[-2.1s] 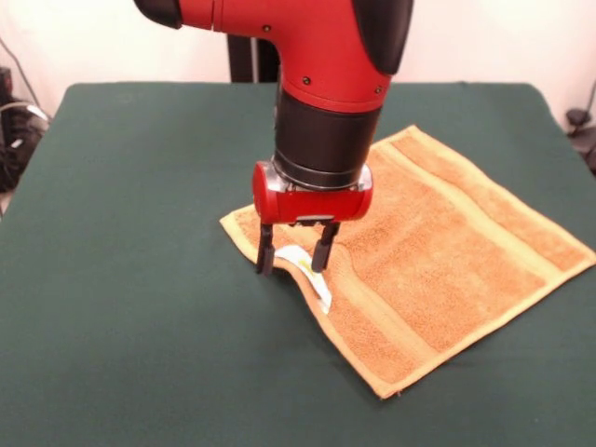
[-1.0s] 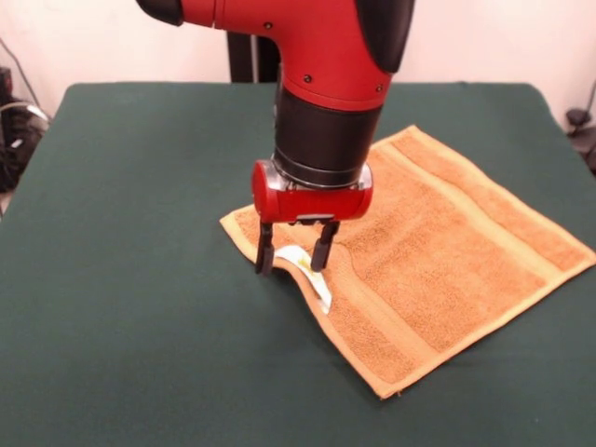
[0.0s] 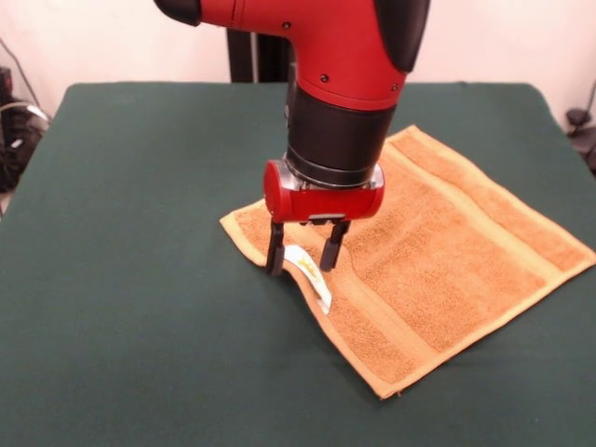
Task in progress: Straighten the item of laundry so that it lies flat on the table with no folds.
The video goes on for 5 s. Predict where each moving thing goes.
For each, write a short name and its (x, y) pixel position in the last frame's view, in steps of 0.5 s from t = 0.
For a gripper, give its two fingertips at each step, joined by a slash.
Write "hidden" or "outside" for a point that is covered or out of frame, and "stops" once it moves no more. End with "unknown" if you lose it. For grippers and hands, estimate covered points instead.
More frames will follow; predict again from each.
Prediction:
gripper: (323, 268)/(284, 270) (323, 268)/(284, 270) (322, 265)/(282, 267) (315, 256)/(274, 257) (300, 253)/(261, 254) (285, 253)/(247, 254) (277, 255)/(240, 256) (278, 256)/(240, 258) (296, 261)/(258, 264) (312, 263)/(274, 267) (312, 262)/(274, 266)

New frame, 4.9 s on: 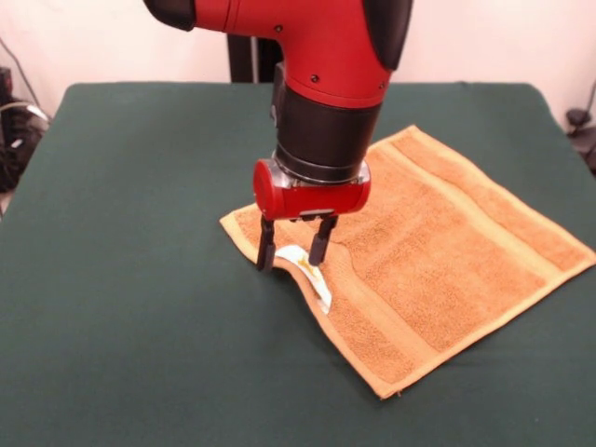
gripper: (312, 262)/(275, 266) (311, 263)/(274, 266) (311, 264)/(275, 268) (316, 268)/(282, 273) (317, 269)/(283, 274) (317, 271)/(284, 276) (314, 273)/(283, 279) (313, 273)/(281, 279) (305, 276)/(274, 282) (301, 277)/(269, 283) (295, 278)/(264, 284)

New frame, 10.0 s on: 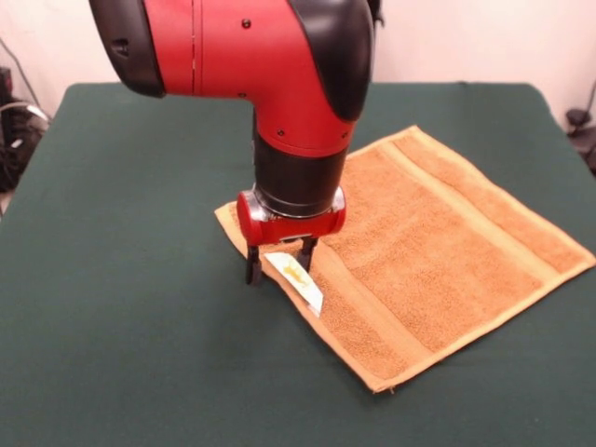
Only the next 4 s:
gripper: (299, 274)/(264, 279) (301, 273)/(266, 279) (309, 269)/(274, 274) (314, 263)/(278, 269) (326, 255)/(290, 261) (336, 245)/(299, 251) (341, 242)/(305, 248) (343, 240)/(307, 246) (342, 218)/(304, 223)

